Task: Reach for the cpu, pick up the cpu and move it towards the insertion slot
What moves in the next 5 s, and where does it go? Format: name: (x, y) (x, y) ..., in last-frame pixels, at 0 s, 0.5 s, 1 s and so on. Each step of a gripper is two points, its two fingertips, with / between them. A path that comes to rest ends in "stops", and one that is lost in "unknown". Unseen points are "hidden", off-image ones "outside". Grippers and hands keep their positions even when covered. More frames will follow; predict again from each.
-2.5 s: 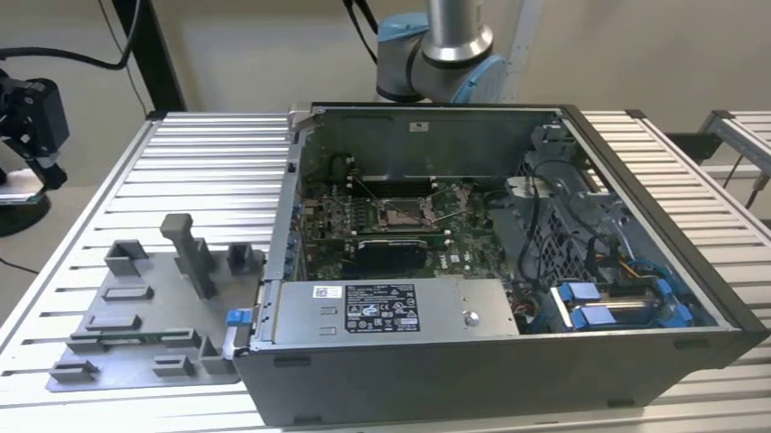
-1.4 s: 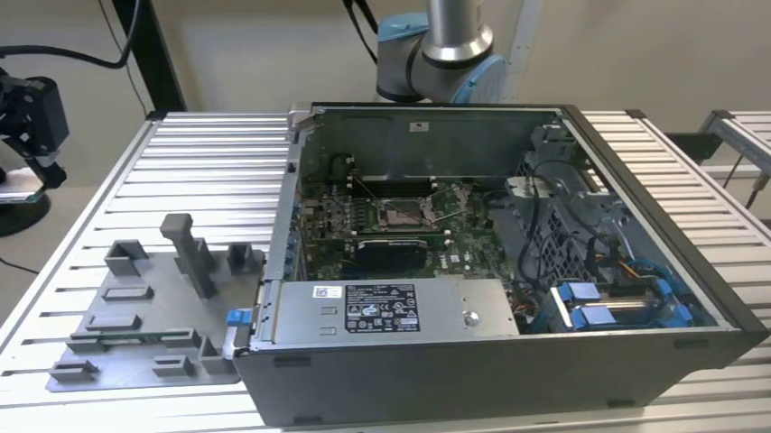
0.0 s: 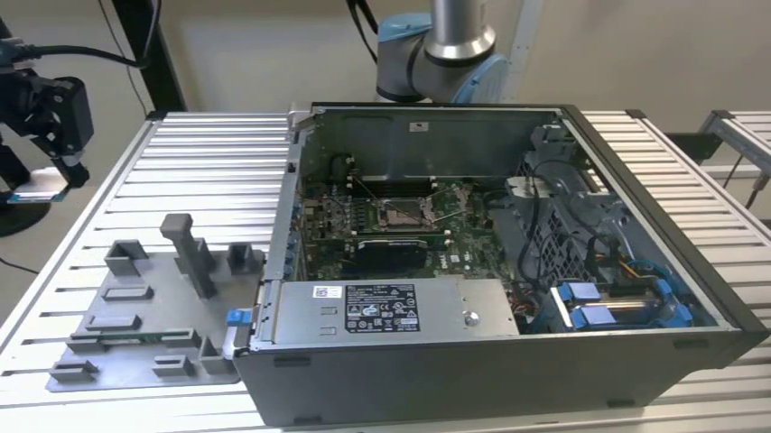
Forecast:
square silver CPU chip: (40, 185) (53, 184) (63, 184) (73, 184) (88, 183) (98, 183) (105, 183) (116, 183) (128, 183) (141, 183) (156, 182)
black two-finger gripper: (22, 184)/(76, 183) (35, 184)/(88, 183) (45, 184)/(98, 183) (55, 183)/(109, 183) (68, 183)/(121, 182) (77, 183)/(130, 182) (85, 183)/(138, 182) (95, 183)/(148, 182) (106, 183)/(159, 182) (119, 183)/(171, 182) (134, 182)/(186, 181)

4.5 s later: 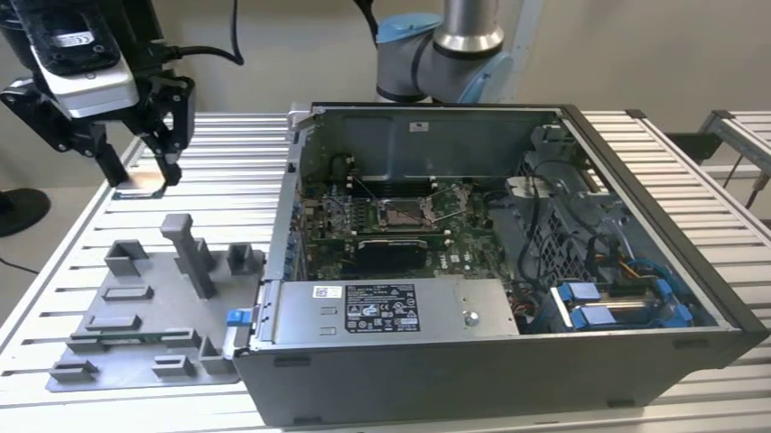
square silver CPU chip: (141, 183) (156, 182) (171, 181) (184, 181) (196, 180) (206, 180) (216, 179) (227, 179) (239, 179) (253, 179) (269, 178)
black two-finger gripper: (119, 183)/(171, 182) (134, 182)/(186, 181) (148, 181)/(201, 180) (162, 181)/(215, 180) (173, 180)/(226, 180) (182, 180)/(234, 180) (192, 180)/(244, 180) (203, 180)/(255, 180) (214, 180)/(266, 180) (228, 180)/(280, 179) (243, 179)/(295, 179)

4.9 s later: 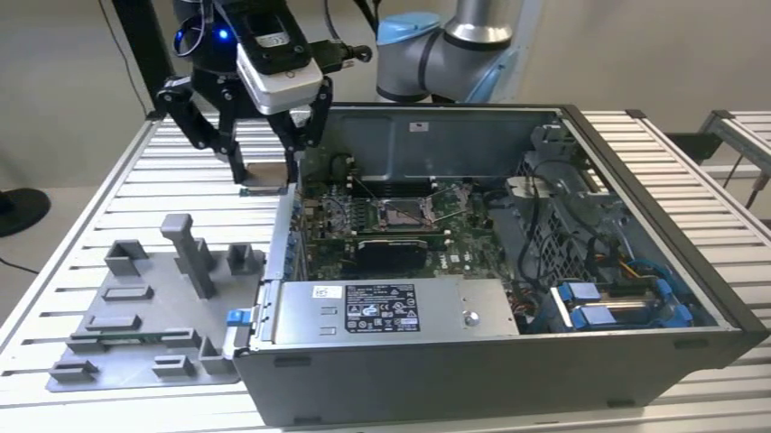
square silver CPU chip: (265, 178) (283, 177) (305, 176) (329, 176) (349, 176) (370, 175) (390, 174) (411, 174) (428, 173) (430, 170) (432, 167)
black two-finger gripper: (240, 179)/(292, 179) (258, 179)/(311, 178) (279, 178)/(332, 178) (302, 178)/(355, 177) (322, 177)/(375, 177) (343, 177)/(396, 176) (364, 176)/(416, 176) (386, 176)/(437, 175) (403, 175)/(453, 174) (405, 172)/(455, 171) (408, 169)/(457, 168)

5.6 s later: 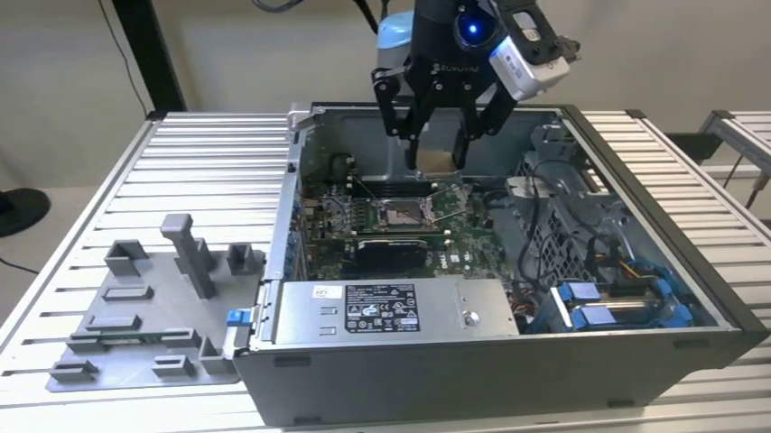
square silver CPU chip: (435, 164) (433, 156) (429, 149) (426, 142) (424, 136) (421, 130) (419, 124) (417, 119) (415, 117) stops
black two-finger gripper: (411, 166)/(459, 165) (409, 159)/(455, 158) (407, 152)/(452, 151) (405, 144)/(448, 143) (403, 138)/(445, 137) (400, 132)/(442, 132) (398, 126)/(439, 126) (396, 121)/(436, 121) (395, 119)/(434, 119) stops

